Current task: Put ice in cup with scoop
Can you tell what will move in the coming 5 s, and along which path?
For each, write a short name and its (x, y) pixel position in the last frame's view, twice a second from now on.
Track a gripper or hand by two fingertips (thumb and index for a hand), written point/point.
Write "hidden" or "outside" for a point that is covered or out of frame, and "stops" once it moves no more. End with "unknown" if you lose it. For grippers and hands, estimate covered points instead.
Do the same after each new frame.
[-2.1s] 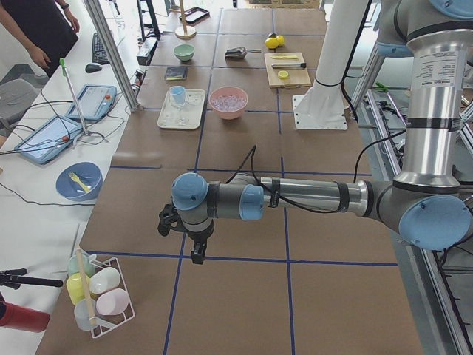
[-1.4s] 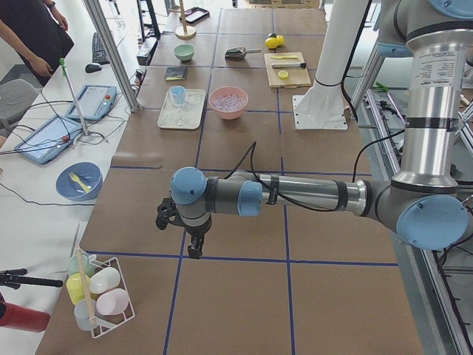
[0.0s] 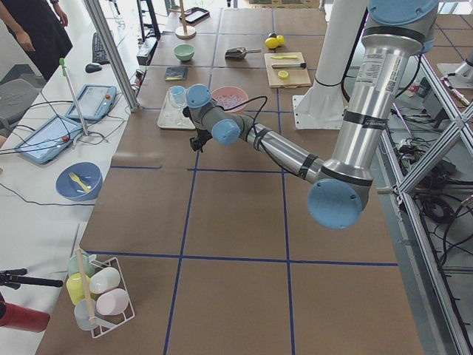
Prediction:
metal scoop: (239, 53) (239, 53) (239, 53) (239, 53) (239, 53) (239, 53) (238, 52) (238, 52) (231, 45) (223, 36) (216, 31)
hand on the right: (61, 21)/(64, 27) (66, 16)/(69, 22) (72, 11)/(74, 17) outside outside outside outside outside outside outside (63, 12)/(66, 16)
robot's left gripper: (202, 150)/(220, 140) (211, 137)/(230, 133) (214, 130)/(232, 128) (214, 126)/(232, 124) stops
robot's right gripper: (230, 7)/(229, 1) (228, 14)/(227, 9) (233, 21)/(233, 16) (243, 37)/(244, 31) (252, 50)/(253, 43) (254, 55)/(255, 48) (254, 56)/(255, 51) (255, 55)/(255, 53) (247, 47)/(247, 45) (238, 39)/(237, 37) (234, 36)/(234, 35)

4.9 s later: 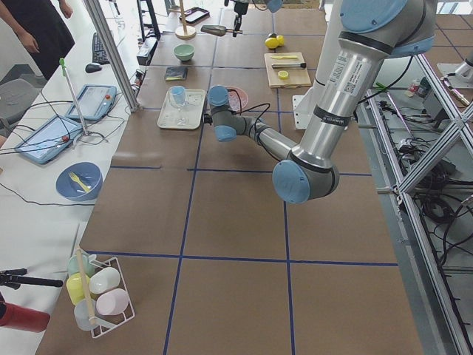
metal scoop: (217, 30) (215, 33) (213, 37) (213, 43) (214, 47) (215, 52) (216, 56) (217, 62) (220, 66) (224, 71) (226, 74)
hand on the right: (64, 13)/(67, 18) (59, 9)/(62, 13) (55, 6)/(58, 10) (53, 5)/(56, 8) outside outside outside (60, 14)/(63, 19) stops
robot's right gripper: (235, 36)/(234, 35) (234, 38)/(233, 37) (232, 37)/(230, 35) (231, 39)/(229, 38) (229, 41)/(227, 40) (230, 42)/(227, 41) (229, 44)/(226, 43) (228, 47)/(225, 46) (230, 48)/(226, 47) (234, 52)/(231, 51) (234, 53)/(230, 52)

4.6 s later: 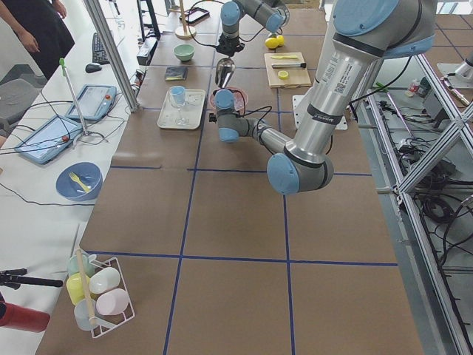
metal scoop: (225, 72) (226, 74) (227, 76) (229, 78) (229, 80) (230, 81) (231, 85) (231, 88) (231, 90) stops
robot's left gripper: (216, 121)/(233, 120) (219, 120)/(236, 119) (219, 120)/(236, 119) (220, 121)/(236, 120) (219, 121)/(236, 120) (219, 122)/(236, 121) (219, 122)/(236, 122) (220, 120)/(237, 119) (222, 116)/(239, 115) stops
robot's right gripper: (234, 52)/(231, 51) (234, 53)/(230, 52) (233, 51)/(229, 50) (231, 53)/(227, 52) (230, 52)/(226, 52) (230, 53)/(226, 53) (231, 57)/(227, 57) (231, 61)/(227, 61) (230, 64)/(226, 64) (230, 68)/(227, 68) (231, 71)/(227, 71)

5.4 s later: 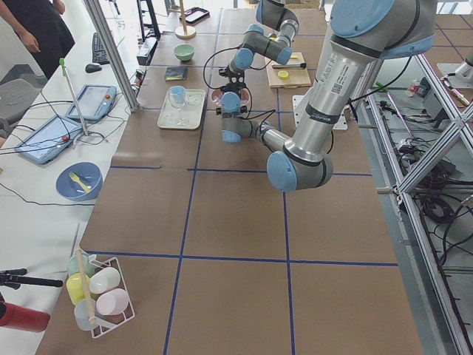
metal scoop: (231, 94) (230, 94) (229, 94) (228, 93) (226, 88) (219, 77) (211, 66) (203, 55) (191, 56) (186, 61) (184, 65)
robot's left gripper: (223, 113)/(240, 112) (223, 112)/(240, 111) (223, 112)/(240, 111) (223, 111)/(240, 111) (223, 111)/(240, 110) (224, 112)/(241, 111) (222, 119)/(239, 118) (206, 126)/(225, 124) (189, 131)/(209, 127) (176, 145)/(195, 135) (172, 152)/(191, 140)
robot's right gripper: (229, 75)/(226, 75) (228, 79)/(224, 79) (228, 82)/(225, 82) (227, 84)/(224, 84) (226, 82)/(222, 82) (224, 76)/(220, 76) (219, 68)/(215, 68) (211, 52)/(208, 51) (204, 53)/(201, 52) (202, 56)/(199, 55) (200, 56)/(197, 54)

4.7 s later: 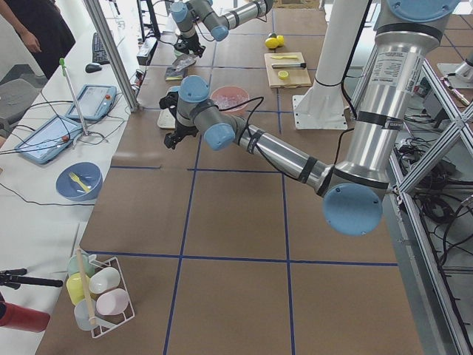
hand on the left: (39, 46)/(41, 52) (40, 46)/(41, 52) (40, 46)/(41, 52) (40, 46)/(41, 52) (39, 46)/(41, 52) (39, 46)/(41, 52) (39, 45)/(41, 51) (50, 43)/(53, 48) (68, 40)/(72, 43) (87, 37)/(91, 39) (89, 39)/(93, 41)
robot's right gripper: (201, 56)/(198, 55) (201, 55)/(198, 54) (204, 52)/(201, 50) (204, 46)/(201, 45) (203, 44)/(200, 43) (202, 44)/(199, 42) (201, 43)/(198, 41) (200, 42)/(197, 41) (200, 42)/(197, 40) (200, 38)/(197, 37) (201, 34)/(197, 32)

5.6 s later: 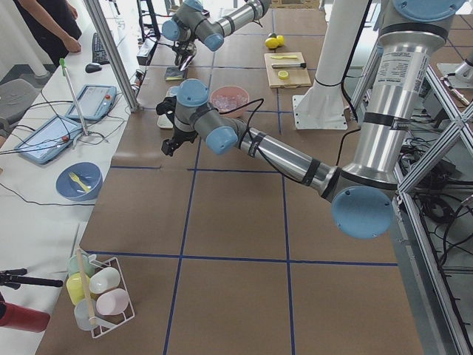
metal scoop: (186, 57) (191, 45) (195, 33) (203, 28) (213, 31) (223, 33) (229, 39) (232, 44) (234, 47) (235, 49) (236, 51)
hand on the left: (78, 46)/(80, 50) (66, 44)/(68, 49) (55, 42)/(57, 49) (50, 43)/(51, 50) (51, 46)/(52, 52) (52, 49)/(52, 55) (54, 49)/(54, 54) stops
robot's left gripper: (171, 154)/(190, 142) (171, 155)/(190, 144) (172, 161)/(191, 148) (177, 178)/(192, 162) (186, 203)/(199, 183) (192, 214)/(203, 193) (192, 217)/(204, 196) stops
robot's right gripper: (201, 35)/(197, 33) (202, 37)/(198, 35) (211, 25)/(208, 23) (224, 22)/(223, 20) (232, 31)/(232, 28) (241, 38)/(241, 36) (250, 46)/(250, 44) (252, 49)/(252, 47) (255, 51)/(255, 49) (255, 52)/(255, 48) (240, 38)/(240, 33)

